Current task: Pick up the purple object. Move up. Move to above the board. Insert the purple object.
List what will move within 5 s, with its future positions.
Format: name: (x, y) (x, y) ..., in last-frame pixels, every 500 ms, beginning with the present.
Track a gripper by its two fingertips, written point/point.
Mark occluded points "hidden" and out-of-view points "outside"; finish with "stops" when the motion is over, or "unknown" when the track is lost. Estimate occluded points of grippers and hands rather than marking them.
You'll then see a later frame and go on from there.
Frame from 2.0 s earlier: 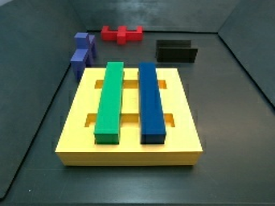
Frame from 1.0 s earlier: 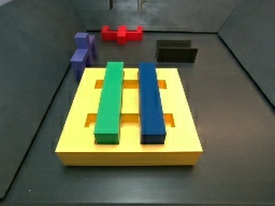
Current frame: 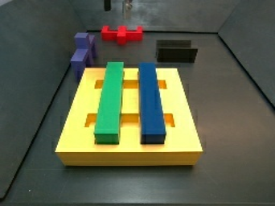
purple three-legged block: (83, 55) (83, 55) (83, 55) (83, 55) (83, 55) (83, 55) (83, 55) (83, 55) (84, 54) (85, 54) (85, 49)
robot gripper: (107, 11)/(127, 19) (102, 12)/(113, 23) (95, 16)/(97, 29) (85, 30)/(79, 43) (85, 33)/(78, 47) (84, 36)/(78, 50) (85, 37)/(78, 51) (84, 40)/(80, 48) (85, 40)/(81, 47) (85, 40)/(82, 46) (85, 35)/(82, 41)

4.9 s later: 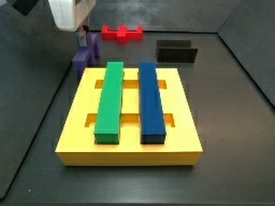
purple three-legged block: (85, 53) (83, 31) (70, 1) (115, 2) (134, 1) (134, 1) (130, 0) (129, 4) (138, 41) (139, 79) (135, 87)
robot gripper: (86, 40)/(83, 46) (83, 15)/(80, 22) outside outside outside outside outside outside (130, 48)/(160, 49) (126, 67)/(154, 67) (120, 76)/(149, 75)

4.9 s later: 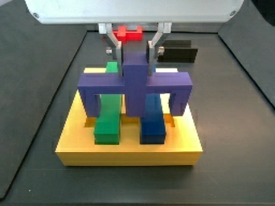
purple three-legged block: (135, 87) (132, 85) (128, 82) (127, 86) (126, 86) (127, 87) (127, 90) (126, 94) (127, 98) (130, 100) (129, 102)
robot gripper: (121, 76)/(150, 76) (117, 74)/(146, 73) (113, 71)/(142, 70) (111, 75)/(140, 74) (111, 76)/(140, 75) (111, 76)/(140, 75) (111, 80)/(140, 79) (112, 84)/(140, 83) (113, 88)/(141, 87) (117, 90)/(143, 90) (116, 93)/(142, 94)

